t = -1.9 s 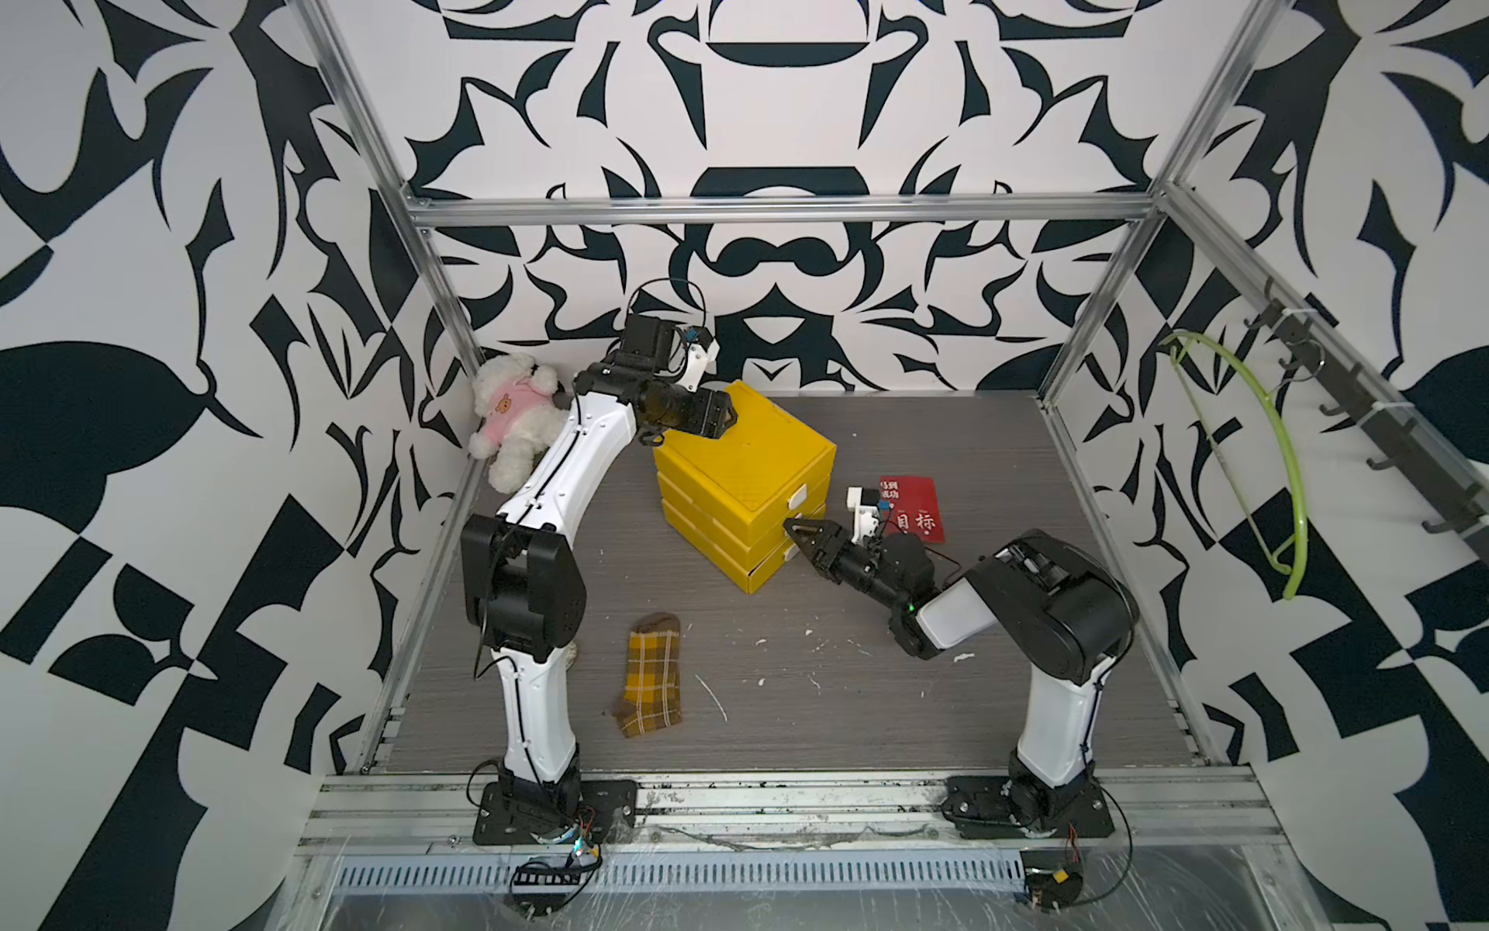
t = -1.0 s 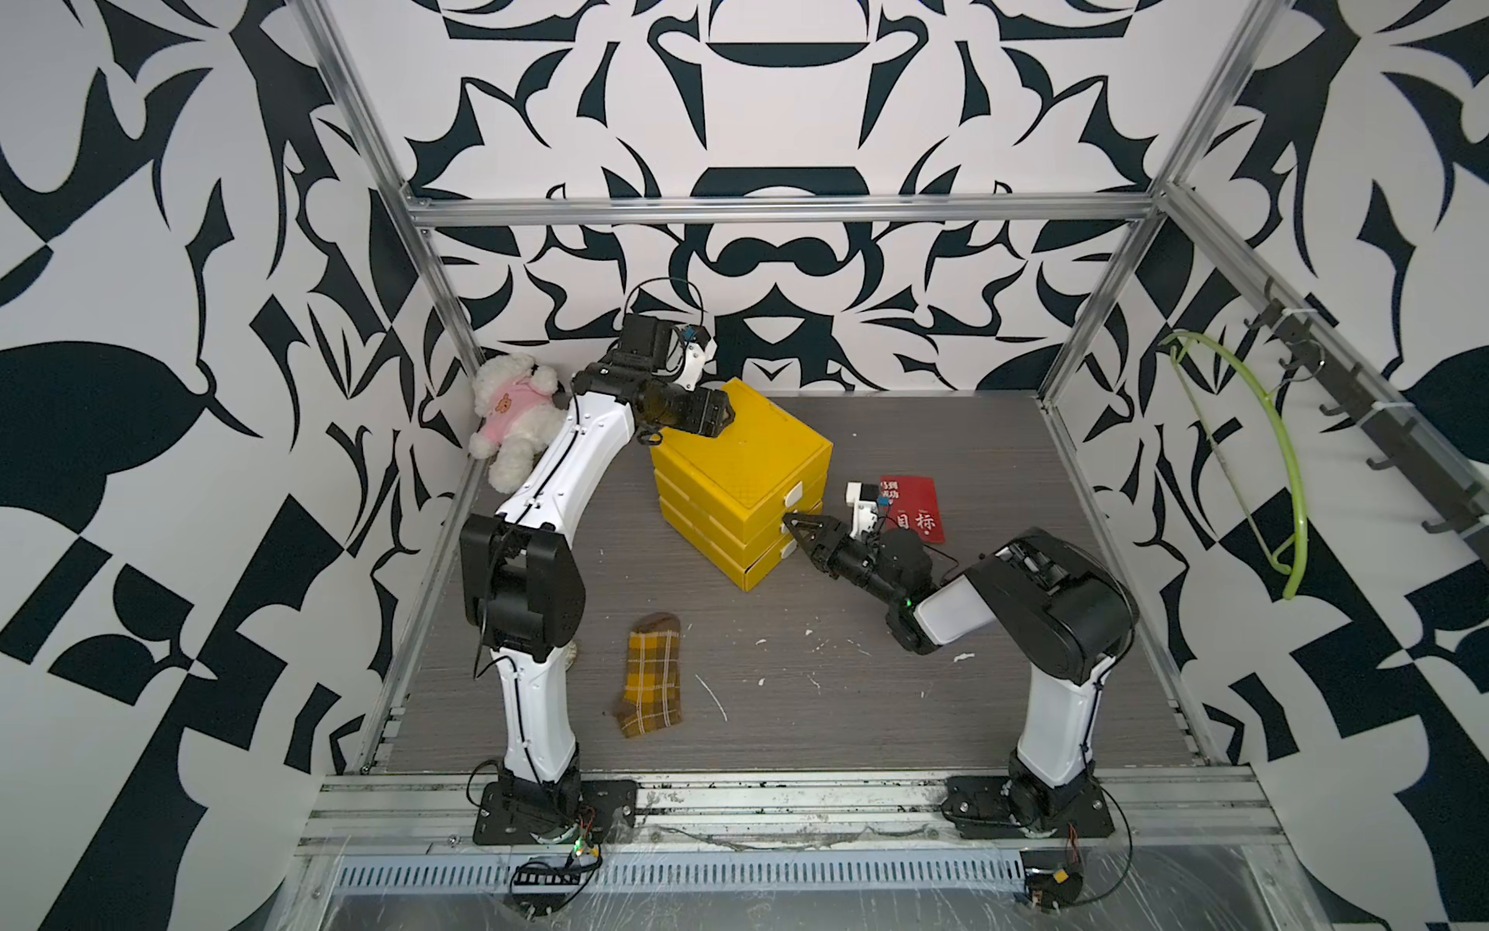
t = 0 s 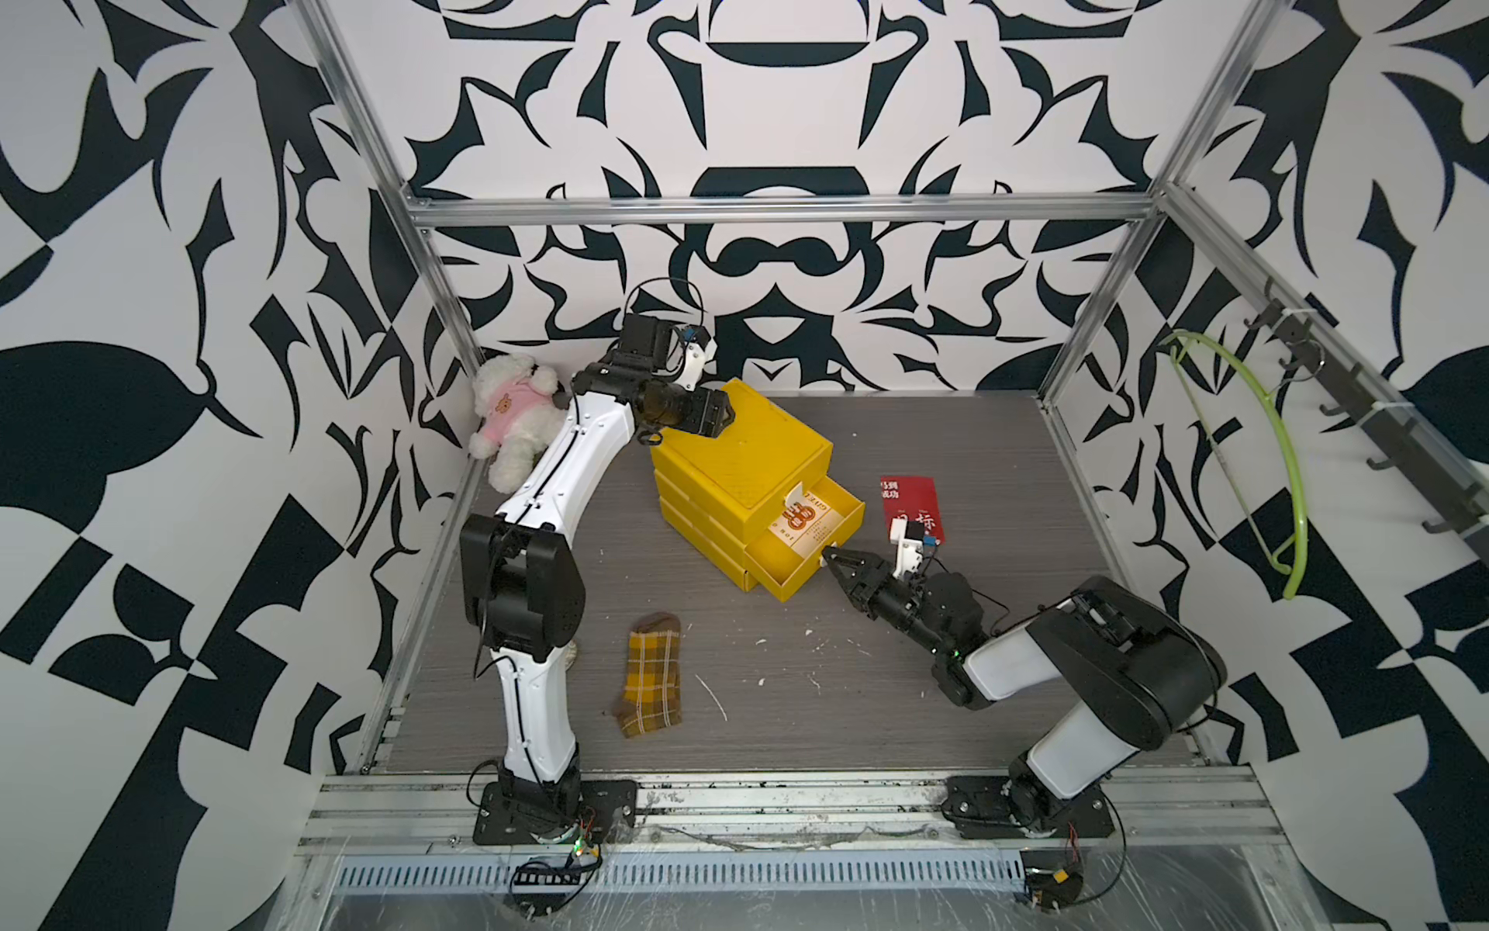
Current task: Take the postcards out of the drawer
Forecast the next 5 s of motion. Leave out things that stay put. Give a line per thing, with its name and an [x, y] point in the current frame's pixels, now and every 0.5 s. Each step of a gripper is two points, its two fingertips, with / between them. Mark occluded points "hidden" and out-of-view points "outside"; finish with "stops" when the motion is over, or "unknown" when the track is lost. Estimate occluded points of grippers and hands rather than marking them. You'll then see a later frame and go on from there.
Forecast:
robot's right gripper: [824, 552]/[828, 560] [839, 565]/[846, 573] [850, 579]/[871, 590] [842, 523]/[858, 524] [820, 528]/[822, 527] [829, 546]/[831, 546] [835, 546]/[836, 546] [833, 540]/[834, 539] [839, 552]/[840, 551] [819, 544]/[835, 538] [822, 535]/[823, 534]

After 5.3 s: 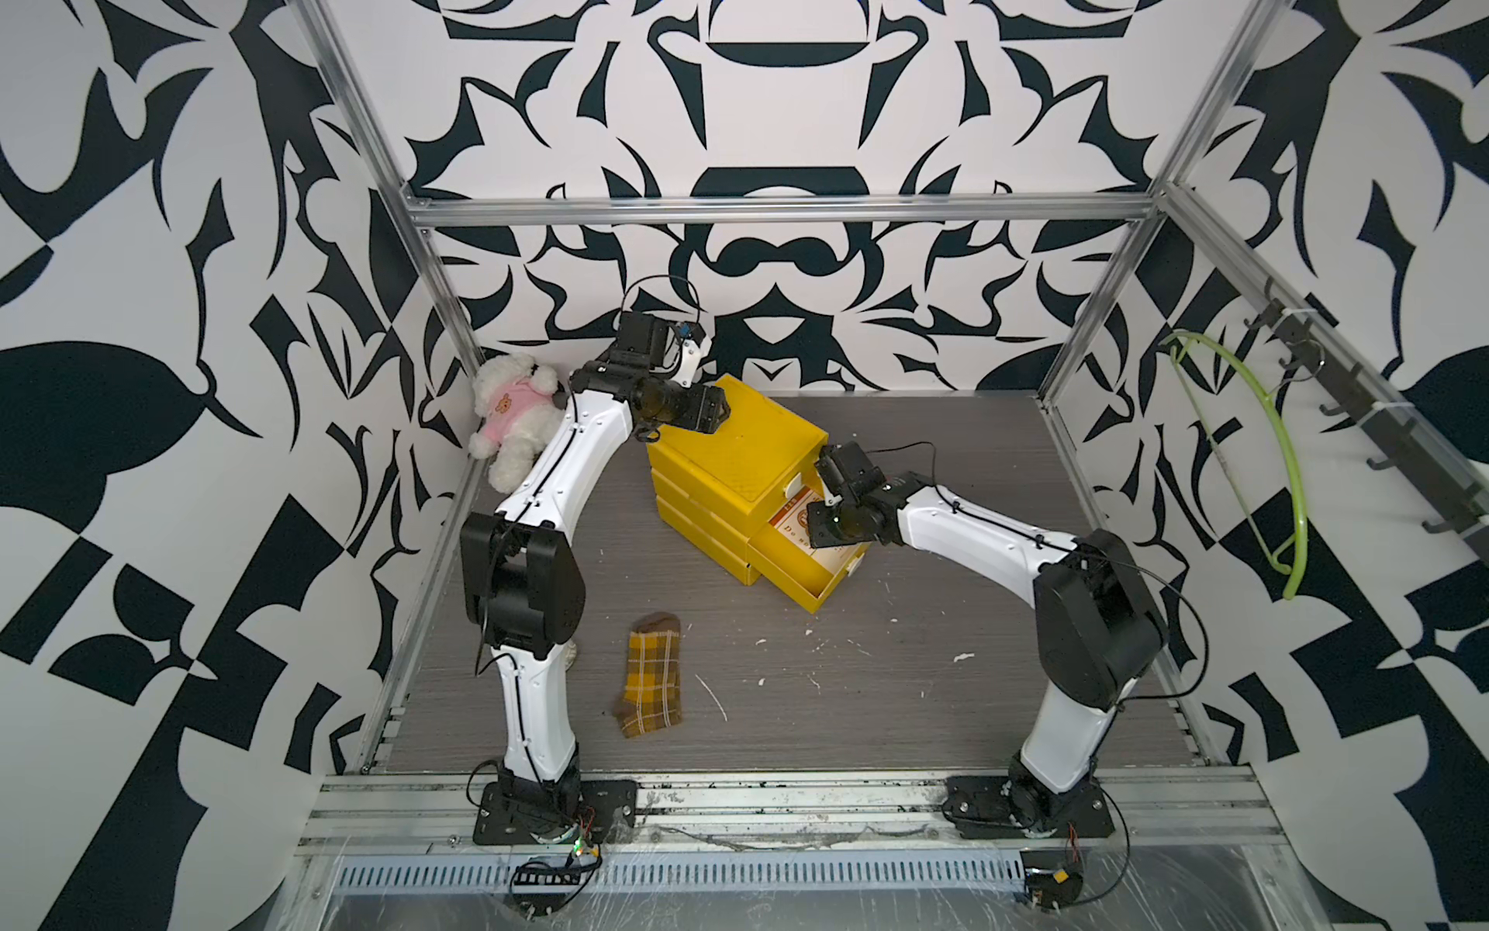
robot's left gripper: [690, 405]/[729, 414] [689, 404]/[727, 413] [689, 404]/[728, 413] [688, 403]/[727, 411] [684, 401]/[723, 410] [680, 402]/[722, 411] [657, 413]/[707, 415] stops
robot's right gripper: [820, 530]/[821, 530] [804, 538]/[806, 537] [811, 519]/[826, 516] [808, 516]/[839, 508] [795, 519]/[825, 514] [786, 537]/[815, 530] [792, 525]/[826, 510] [801, 515]/[836, 495] [795, 510]/[832, 485] [792, 533]/[828, 506] [803, 534]/[837, 504]

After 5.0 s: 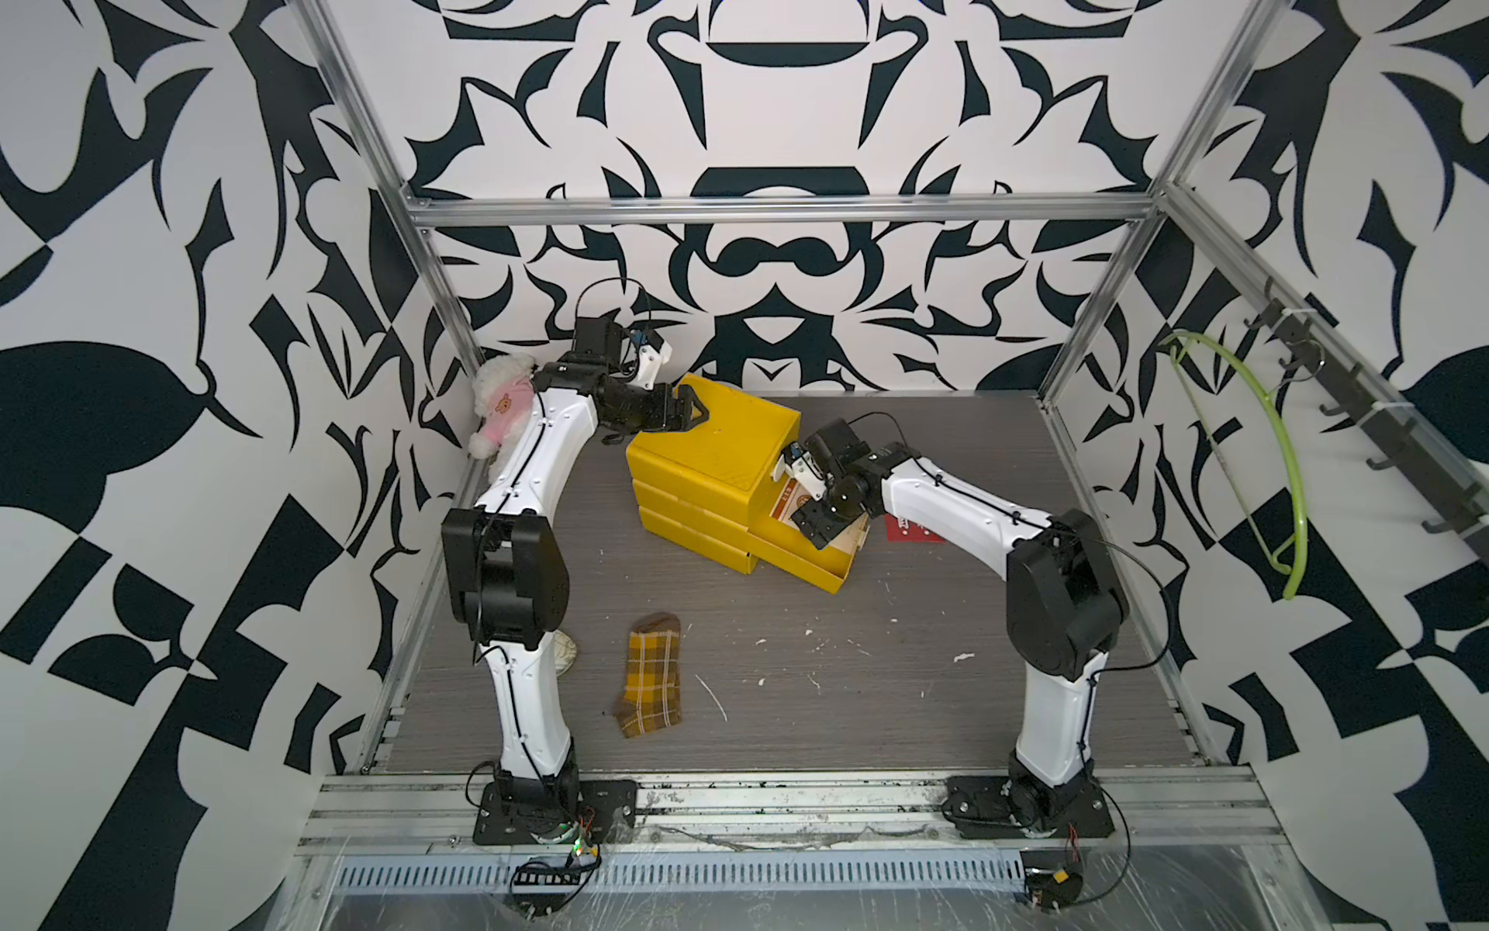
cream postcard with red print: [821, 514] [824, 510] [819, 513] [811, 521] [809, 524] [807, 517] [802, 520] [795, 529] [791, 531] [791, 533] [780, 543]
robot's right gripper: [803, 534]/[837, 504] [820, 518]/[850, 489] [805, 529]/[837, 500] [797, 545]/[832, 513] [800, 530]/[832, 503] [798, 523]/[831, 497] [788, 527]/[816, 507] [782, 533]/[809, 515] [787, 529]/[818, 505] [779, 542]/[807, 522] [769, 556]/[795, 541]

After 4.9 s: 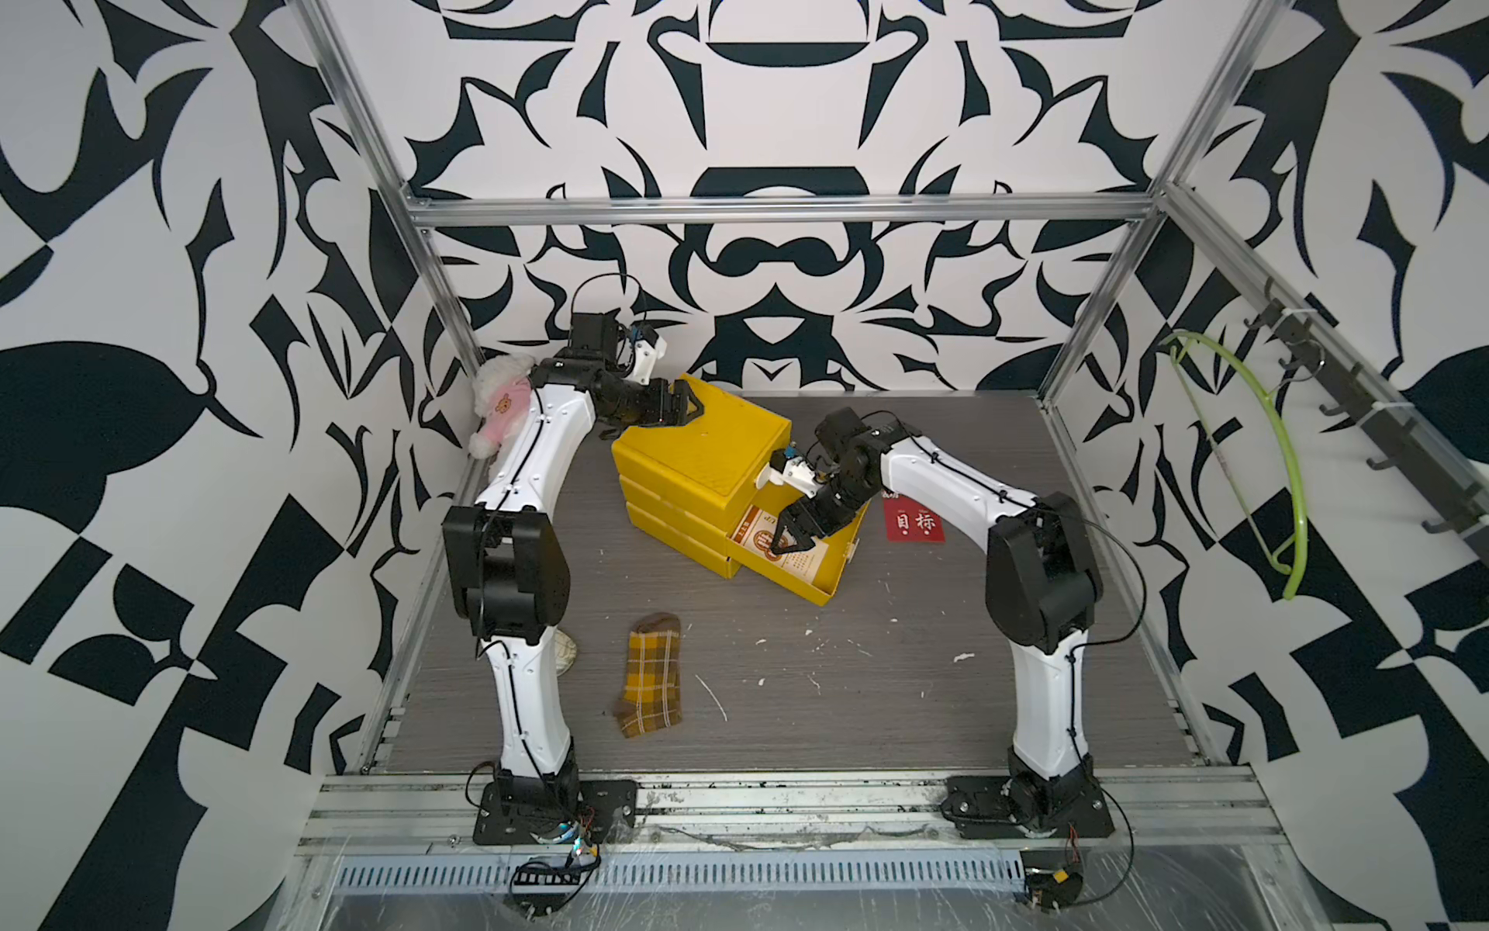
cream postcard with red print: [782, 542] [775, 547] [775, 547] [755, 554] [743, 558] [740, 561] [751, 547] [762, 535] [775, 535] [799, 547] [862, 487]
robot's left gripper: [661, 415]/[703, 411] [661, 414]/[703, 410] [661, 413]/[703, 409] [660, 410]/[702, 407] [658, 408]/[700, 405] [656, 406]/[698, 404] [656, 407]/[698, 404] [656, 407]/[698, 404] [656, 404]/[701, 398] [660, 382]/[709, 380] [734, 388]/[777, 383]
robot's right gripper: [772, 553]/[798, 537] [770, 551]/[799, 532] [771, 553]/[801, 532] [753, 562]/[781, 549] [744, 565]/[768, 557] [746, 570]/[757, 566] [749, 564]/[761, 563] [771, 535]/[782, 536] [782, 532]/[792, 535] [807, 546]/[817, 549] [886, 484]/[897, 488]

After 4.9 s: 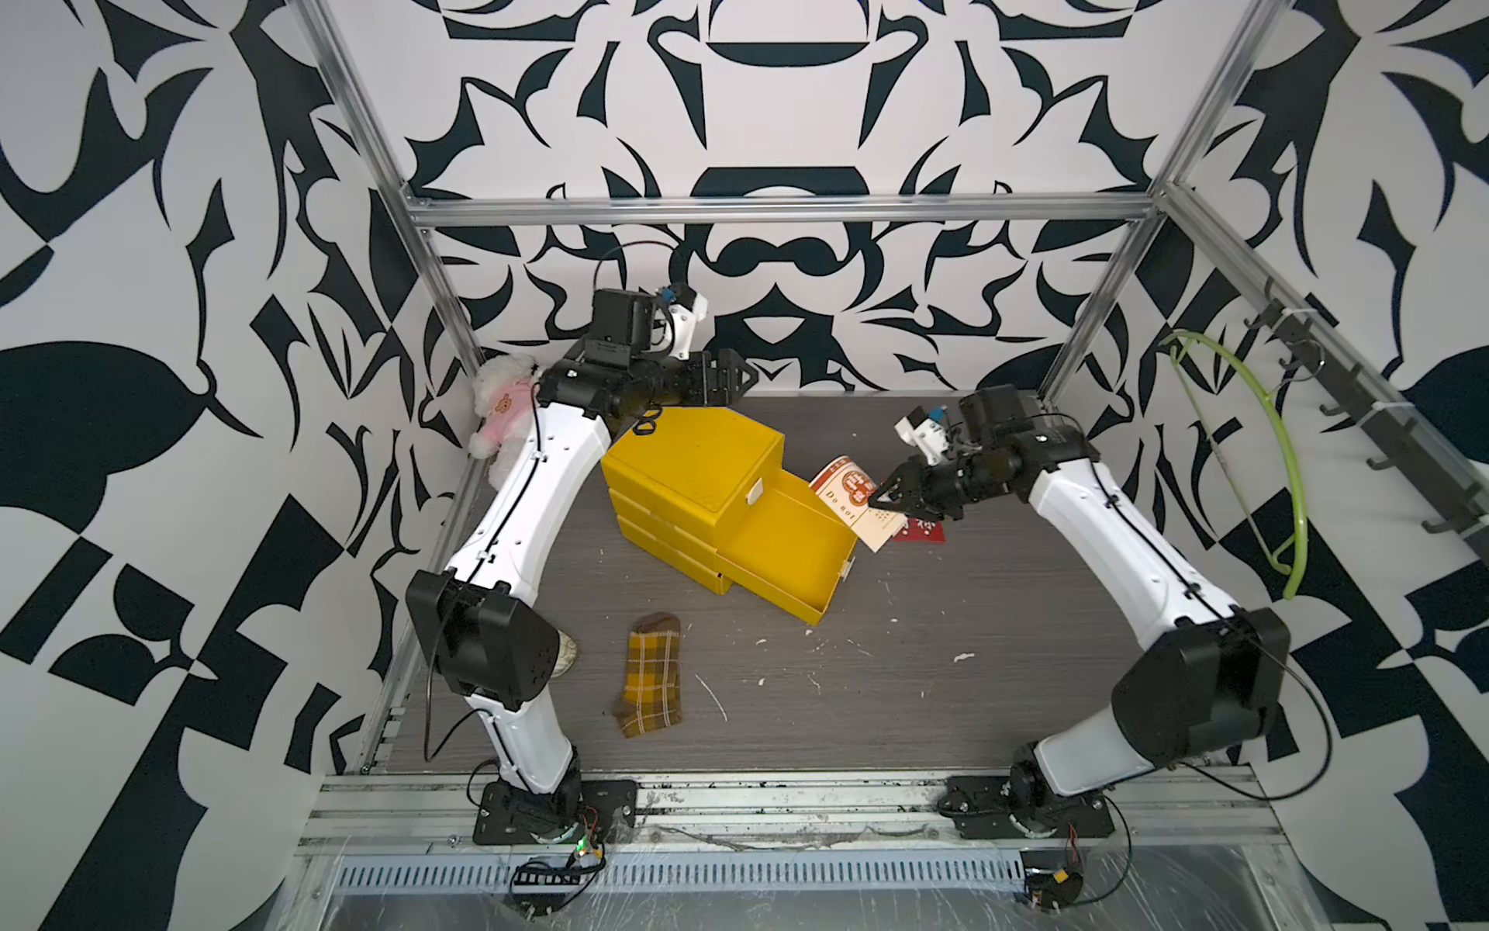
cream postcard with red print: [859, 503] [875, 424] [879, 386] [856, 386] [832, 386] [828, 403] [831, 400] [831, 418] [926, 427] [959, 465] [967, 488]
robot's left gripper: [708, 378]/[755, 376] [786, 395]/[810, 379] [837, 393]/[852, 379] [856, 389]/[860, 384] [840, 385]/[840, 384] [812, 396]/[812, 395] [811, 396]/[812, 396] [814, 409]/[824, 408] [746, 387]/[771, 388] [739, 403]/[766, 405] [723, 407]/[755, 407]
robot's right gripper: [870, 502]/[880, 506] [893, 420]/[903, 425] [889, 393]/[897, 398] [877, 397]/[885, 402] [867, 394]/[887, 406] [849, 399]/[859, 405] [844, 405]/[845, 405] [843, 420]/[844, 420] [949, 425]/[950, 426] [960, 468]/[961, 469] [971, 490]/[972, 490]

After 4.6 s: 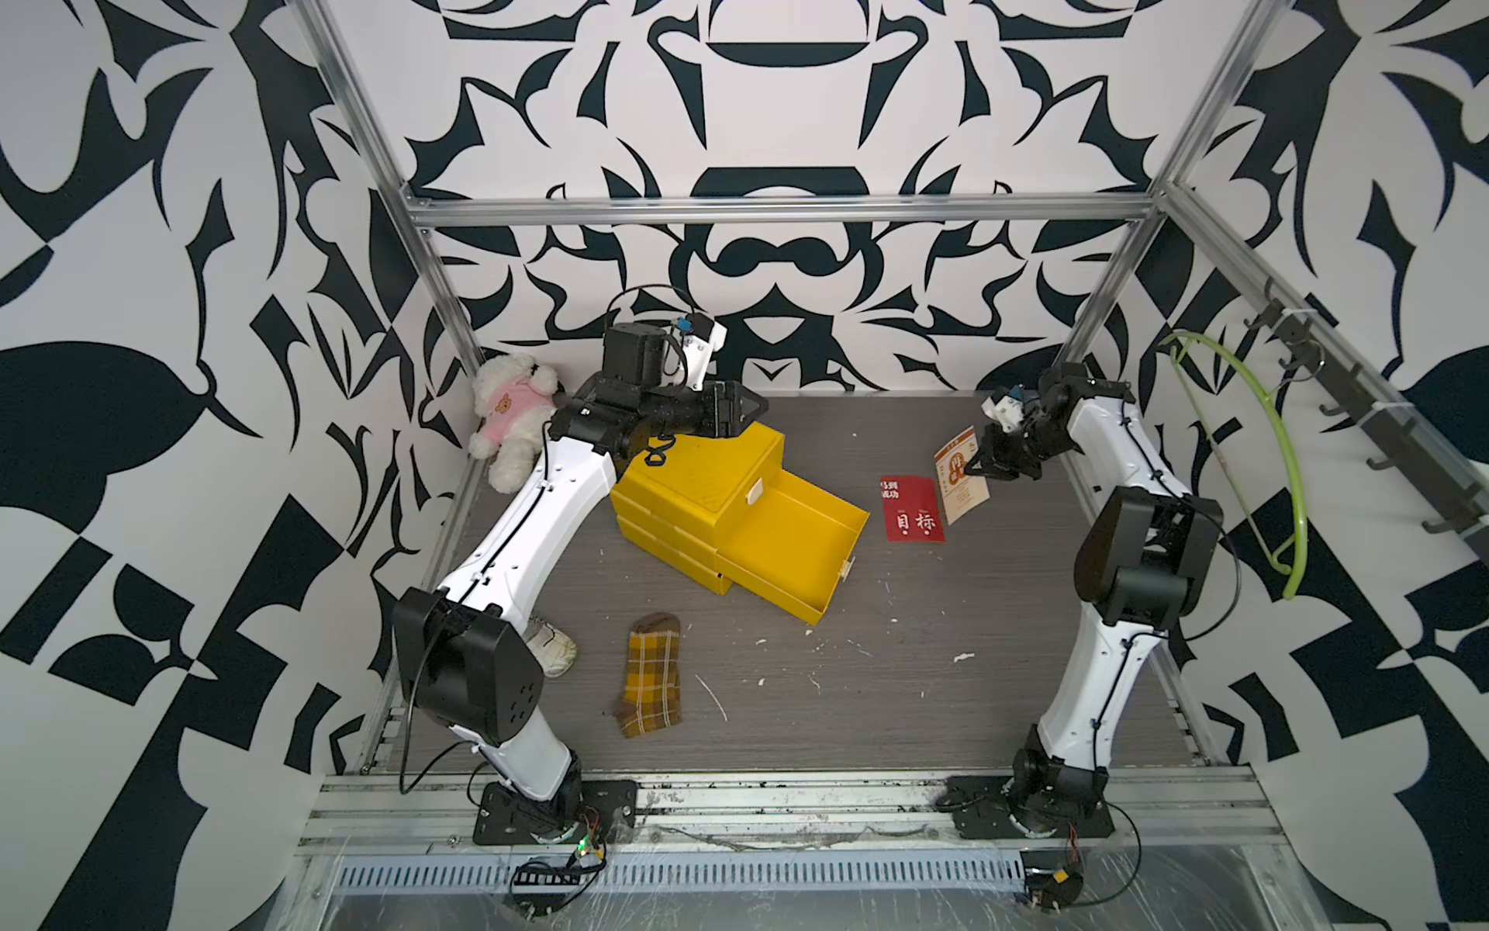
cream postcard with red print: [961, 475] [968, 491] [976, 507] [975, 513] [975, 514] hidden [975, 514] stops
robot's left gripper: [738, 402]/[766, 404] [721, 409]/[753, 408] [721, 405]/[753, 403] [718, 406]/[751, 404] [632, 393]/[682, 381] [615, 408]/[661, 392] [632, 429]/[669, 416] stops
robot's right gripper: [965, 471]/[966, 471] [971, 497]/[972, 498] [989, 508]/[995, 510] [993, 501]/[1019, 507] [935, 481]/[961, 480] [913, 522]/[914, 522] [872, 568]/[873, 568] [842, 566]/[843, 566] [823, 551]/[825, 551] [819, 542]/[820, 542] [831, 555]/[832, 555]

